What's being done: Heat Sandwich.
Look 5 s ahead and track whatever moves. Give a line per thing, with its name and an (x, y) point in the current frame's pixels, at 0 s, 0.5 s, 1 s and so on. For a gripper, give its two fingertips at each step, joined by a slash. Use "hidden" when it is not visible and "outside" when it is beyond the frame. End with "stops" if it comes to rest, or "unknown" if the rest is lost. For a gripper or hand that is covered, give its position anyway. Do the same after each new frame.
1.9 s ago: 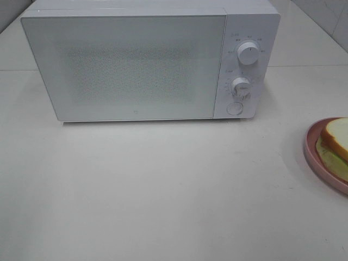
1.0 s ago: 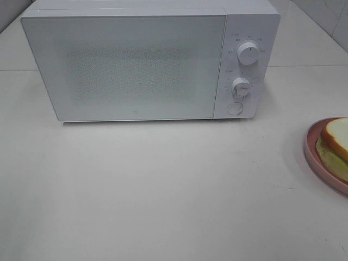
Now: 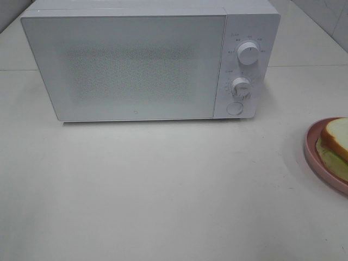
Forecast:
black robot gripper: outside outside (339, 55)/(344, 52) (288, 82)/(294, 80) (255, 104)/(261, 102) (241, 120)/(246, 119) (243, 122)/(247, 120) (253, 112)/(258, 110) (259, 120)/(262, 117) (258, 133)/(259, 128) (250, 125)/(251, 121)

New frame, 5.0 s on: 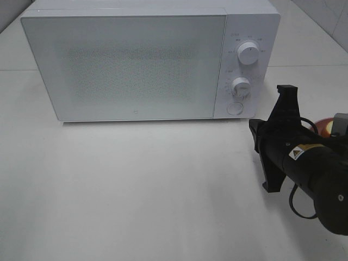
white microwave door: (129, 69) (129, 69) (129, 69) (129, 69) (129, 69) (129, 72) (112, 96) (89, 121) (78, 130) stops
black robot gripper: (250, 125)/(251, 121) (234, 127)/(235, 123) (235, 115)/(236, 110) (234, 110)/(235, 106) (234, 110)/(235, 107) (233, 110)/(235, 106) (233, 110)/(234, 106) (233, 110)/(234, 106) (232, 109)/(233, 105) (232, 111)/(234, 107) (235, 129)/(238, 125)

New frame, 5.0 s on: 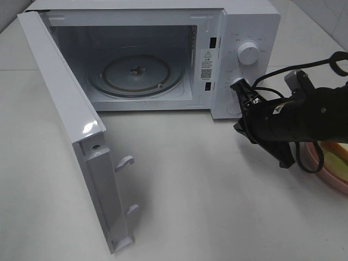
black robot gripper: (235, 129)/(238, 125) (238, 158)/(243, 158) (270, 189)/(277, 185) (303, 157)/(324, 146) (308, 172)/(330, 156) (296, 178)/(341, 162) (304, 177)/(335, 163) (312, 176)/(328, 165) (315, 176)/(325, 167) (328, 181)/(335, 173) (337, 177)/(343, 171)

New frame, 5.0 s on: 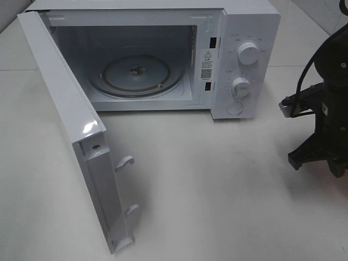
pink plate with sandwich: hidden hidden (343, 169) (313, 167) (283, 166) (252, 159) (241, 150) (242, 140) (235, 133) (223, 128) (190, 127)
black robot gripper: (337, 177)/(343, 171) (338, 194)/(345, 188) (328, 207)/(334, 199) (307, 214)/(311, 206) (289, 219)/(293, 209) (276, 206)/(278, 196) (275, 192)/(276, 182) (284, 174)/(284, 164) (283, 161)/(282, 151) (275, 152)/(274, 142) (243, 148)/(242, 139)

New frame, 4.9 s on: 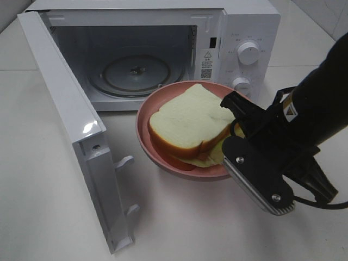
pink plate with sandwich: (195, 130) (171, 115) (150, 105) (138, 99) (136, 92) (137, 84) (137, 77) (138, 74) stops
black robot gripper: (249, 152)/(247, 143) (220, 133)/(218, 124) (195, 122)/(194, 114) (178, 117)/(177, 109) (169, 111)/(168, 103) (162, 104)/(162, 96) (155, 97)/(155, 89) (153, 94)/(153, 87) (152, 92)/(152, 85) (150, 96)/(152, 84) (155, 99)/(165, 87)

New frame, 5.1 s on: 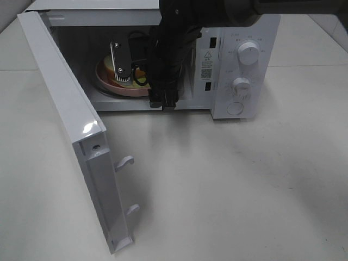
black robot gripper: (157, 99)/(169, 88) (177, 113)/(194, 109) (203, 127)/(224, 127) (232, 141)/(256, 144) (260, 155)/(288, 161) outside outside outside outside outside outside

